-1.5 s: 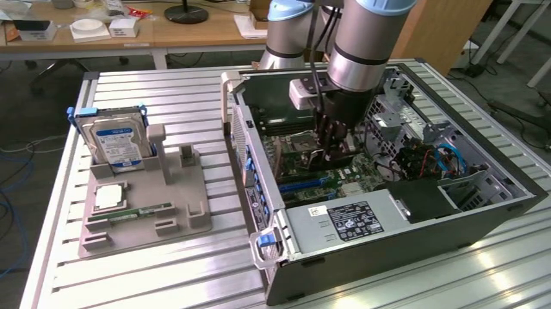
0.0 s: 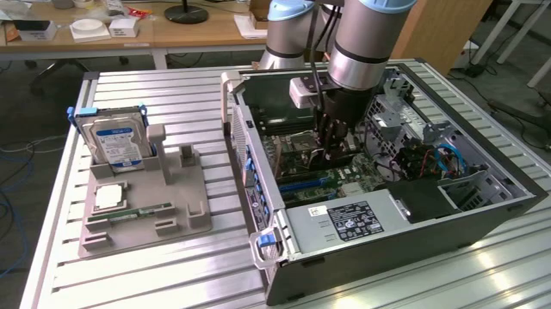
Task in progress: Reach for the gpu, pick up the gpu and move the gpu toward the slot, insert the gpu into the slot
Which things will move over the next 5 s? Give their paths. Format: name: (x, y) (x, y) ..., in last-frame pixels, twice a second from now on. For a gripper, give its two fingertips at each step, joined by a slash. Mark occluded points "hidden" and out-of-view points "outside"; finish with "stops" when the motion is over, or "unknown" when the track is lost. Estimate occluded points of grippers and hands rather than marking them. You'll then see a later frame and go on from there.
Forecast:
gripper: (321, 157)/(324, 164) (320, 157)/(323, 164) (320, 157)/(323, 164) (320, 157)/(323, 164) (319, 158)/(322, 164) (318, 158)/(321, 165) (319, 160)/(322, 166) (316, 160)/(320, 167) (316, 163)/(319, 170) stops

